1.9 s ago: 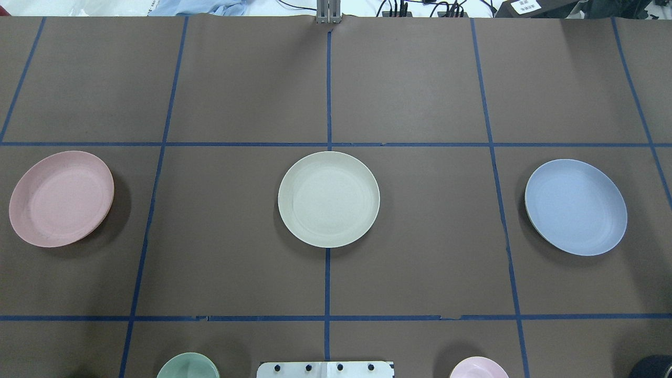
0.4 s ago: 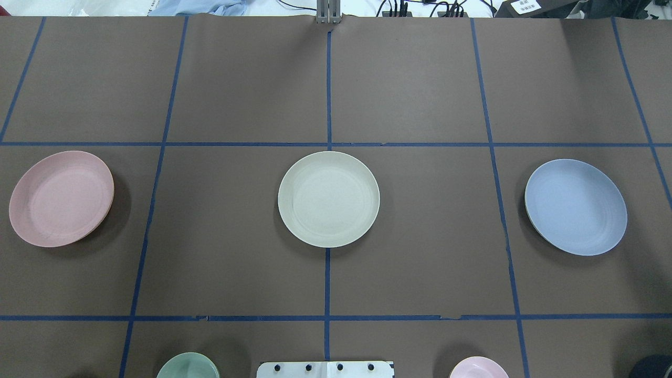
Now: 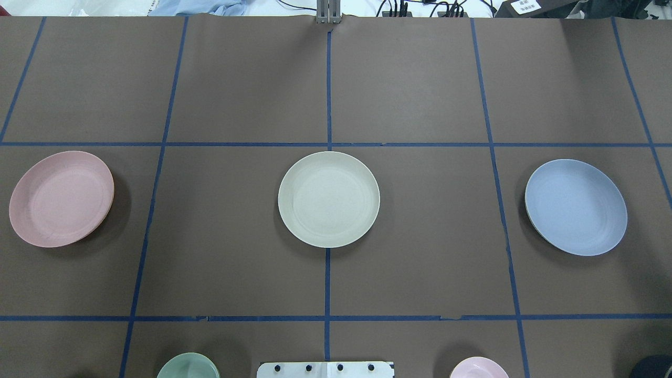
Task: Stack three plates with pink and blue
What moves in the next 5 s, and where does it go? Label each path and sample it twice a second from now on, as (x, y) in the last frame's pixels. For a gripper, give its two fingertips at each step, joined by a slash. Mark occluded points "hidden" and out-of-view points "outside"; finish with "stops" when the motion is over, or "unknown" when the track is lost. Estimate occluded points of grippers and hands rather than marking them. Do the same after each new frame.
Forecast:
pink plate: (62, 198) (62, 198) (62, 198) (62, 198) (76, 203) (113, 167) (199, 145) (293, 178) (320, 188) (328, 192) (330, 197)
robot's left gripper: outside outside/(2, 155) (5, 178)/(31, 186) (23, 187)/(38, 192) (36, 188)/(38, 188) (62, 155)/(64, 155) (143, 133)/(145, 133) (248, 176)/(250, 176) (276, 189)/(278, 189) (277, 190)/(278, 189) (279, 196)/(282, 196)

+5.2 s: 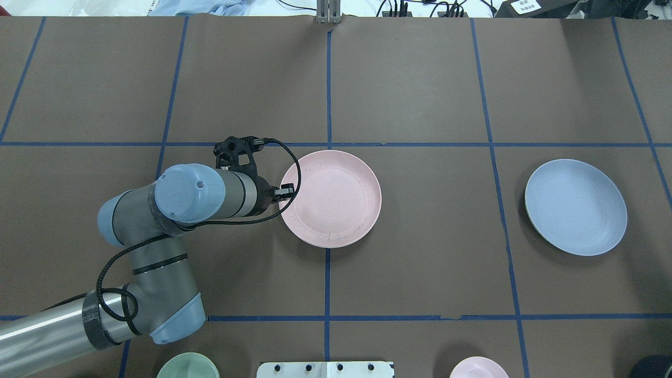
blue plate: (575, 207) (575, 207) (575, 207) (575, 207) (575, 207) (575, 207) (577, 212) (551, 193) (511, 161) (415, 136) (343, 167)
robot's left gripper: (279, 197)/(284, 196) (267, 194)/(293, 191) (199, 153)/(241, 162) (92, 98)/(129, 123) (44, 86)/(80, 116) stops
robot's right gripper: outside outside outside (649, 197)/outside (627, 211)/(662, 211) (613, 211)/(640, 211) (616, 211)/(625, 211) (610, 205)/(612, 205) (560, 163)/(562, 164) (455, 140)/(456, 141) (393, 174)/(395, 175)

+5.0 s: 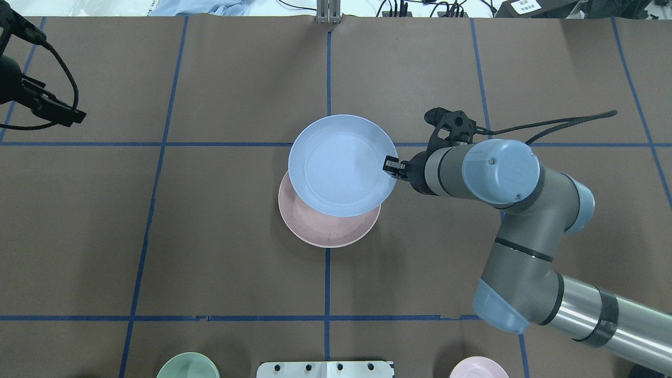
blue plate: (343, 166) (335, 188) (332, 194) stops
robot's left gripper: (44, 90)/(81, 117) (44, 90)/(81, 117) (45, 91)/(82, 118) (44, 91)/(81, 118) (37, 94)/(75, 121) (17, 101)/(57, 125) outside outside outside outside outside
robot's right gripper: (394, 173)/(396, 173) (383, 194)/(385, 194) (378, 197)/(386, 199) (370, 176)/(406, 185) (432, 118)/(475, 121) (571, 75)/(615, 65) outside outside outside stops

